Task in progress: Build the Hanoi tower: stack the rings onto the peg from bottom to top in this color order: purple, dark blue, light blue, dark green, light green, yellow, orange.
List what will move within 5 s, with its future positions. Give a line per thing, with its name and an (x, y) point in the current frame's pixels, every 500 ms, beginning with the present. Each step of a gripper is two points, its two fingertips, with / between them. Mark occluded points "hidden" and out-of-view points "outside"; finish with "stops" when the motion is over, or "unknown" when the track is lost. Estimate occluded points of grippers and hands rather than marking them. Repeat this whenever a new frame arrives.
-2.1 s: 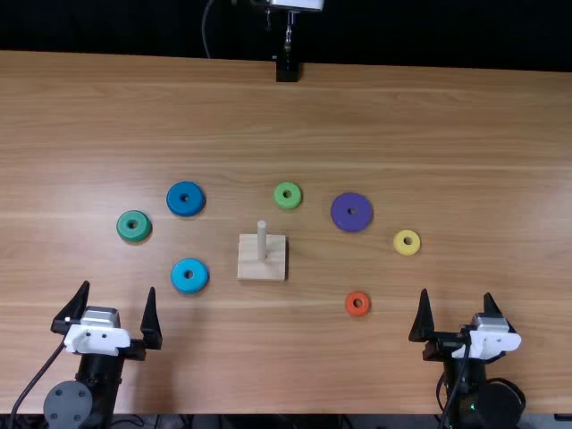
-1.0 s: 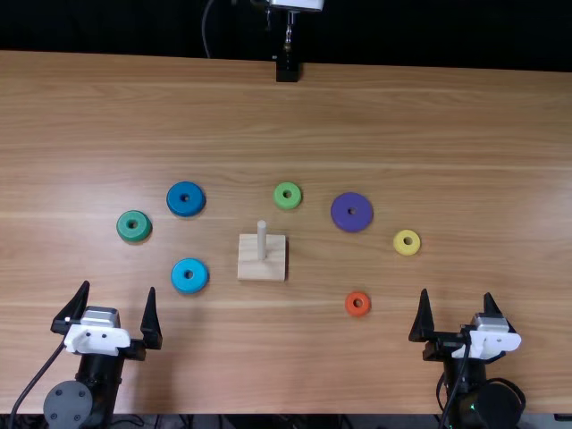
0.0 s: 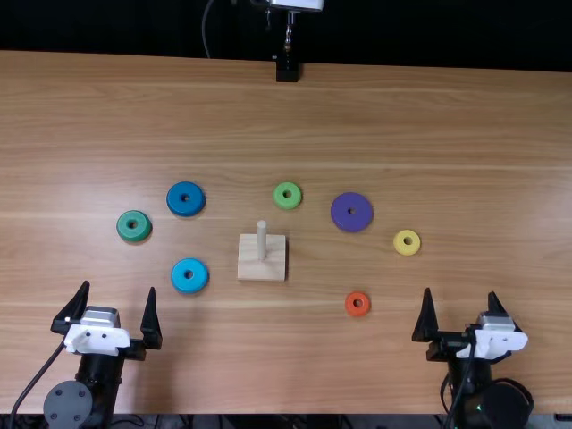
robot's right gripper: (428, 288)/(489, 290) (447, 239)/(515, 240) (384, 187)/(445, 177) (334, 213)/(383, 196) (326, 202)/(374, 187) (323, 200)/(369, 184) (325, 217)/(370, 203) (323, 214)/(368, 200) (323, 216)/(367, 201) stops

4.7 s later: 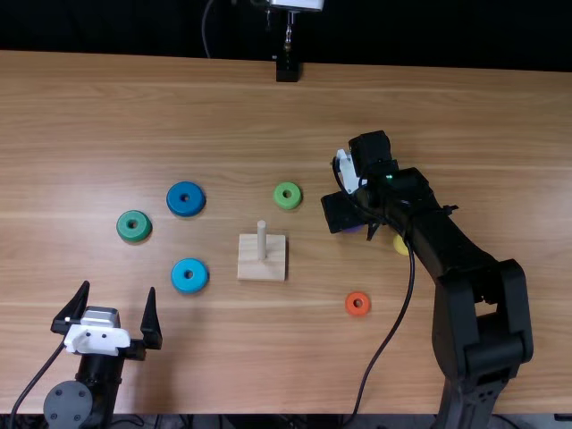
purple ring: (351, 213) (352, 219) (339, 214) (300, 208) (271, 212) (259, 216) (258, 218) (258, 220) (259, 222) (260, 228) (261, 241)
robot's right gripper: (326, 213)/(363, 201) (328, 222)/(365, 209) (311, 221)/(351, 200) (273, 217)/(313, 187) (250, 226)/(289, 191) (238, 234)/(277, 198) (236, 233)/(274, 198) (235, 236)/(273, 202) (236, 236)/(273, 202) (236, 238)/(273, 204) (236, 239)/(278, 201)

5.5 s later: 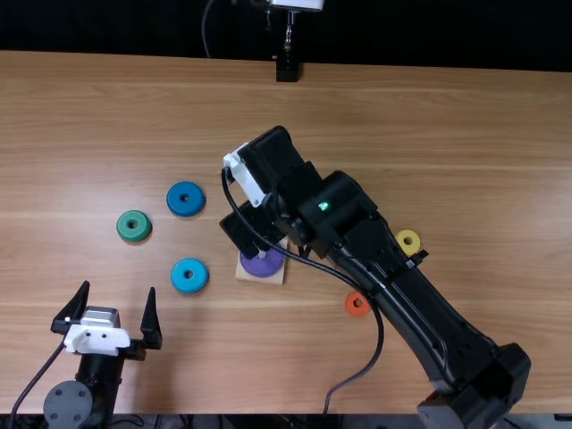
robot's left gripper: (91, 281)/(153, 288) (91, 281)/(153, 288) (91, 281)/(153, 288) (91, 281)/(153, 288) (91, 281)/(153, 288) (91, 281)/(153, 288) (91, 281)/(153, 288) (91, 281)/(153, 288) (95, 282)/(154, 285) (64, 244)/(135, 247) (74, 210)/(144, 219)
robot's right gripper: (232, 228)/(277, 189) (343, 158)/(405, 136) (416, 224)/(485, 213) (420, 280)/(484, 277) (414, 291)/(475, 289) stops

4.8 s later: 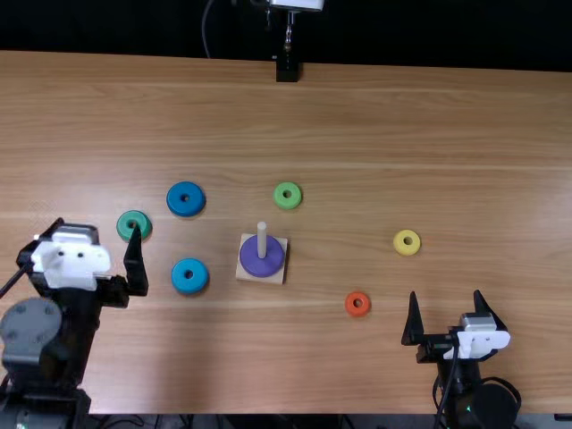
robot's left gripper: (66, 220)/(138, 226) (92, 182)/(157, 192) (147, 156)/(203, 171) (153, 184)/(206, 187) (156, 184)/(207, 192) (158, 194)/(207, 204) (160, 188)/(209, 199) (161, 189)/(209, 200) (161, 190)/(209, 201) (164, 194)/(200, 202) (159, 190)/(197, 200)

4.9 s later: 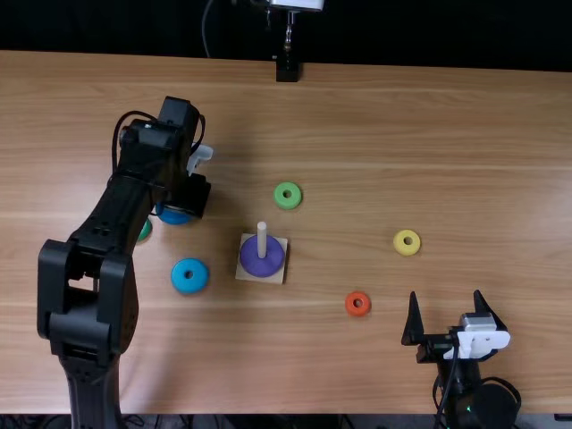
dark blue ring: (175, 206) (183, 195) (215, 215) (242, 222) (256, 223) (260, 224) (262, 236) (262, 253) stops
robot's left gripper: (157, 200)/(195, 208) (164, 183)/(208, 192) (197, 208)/(244, 214) (225, 215)/(271, 223) (237, 212)/(282, 221) (240, 213)/(284, 222) (241, 215)/(285, 224) (250, 192)/(305, 203) (186, 167)/(250, 169) (144, 209)/(204, 209) (154, 242)/(207, 259)

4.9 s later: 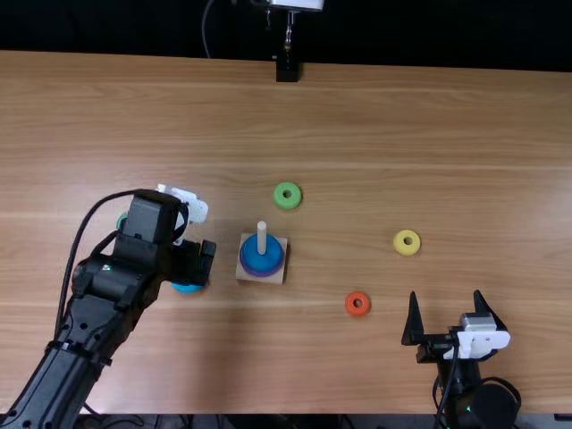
robot's left gripper: (150, 234)/(205, 249) (157, 261)/(206, 278) (158, 269)/(207, 286) (162, 269)/(206, 285) (168, 259)/(202, 271) (163, 232)/(202, 243) (191, 219)/(232, 230) (216, 212)/(257, 224) (237, 215)/(277, 228) (241, 218)/(281, 231) (242, 217)/(283, 229)

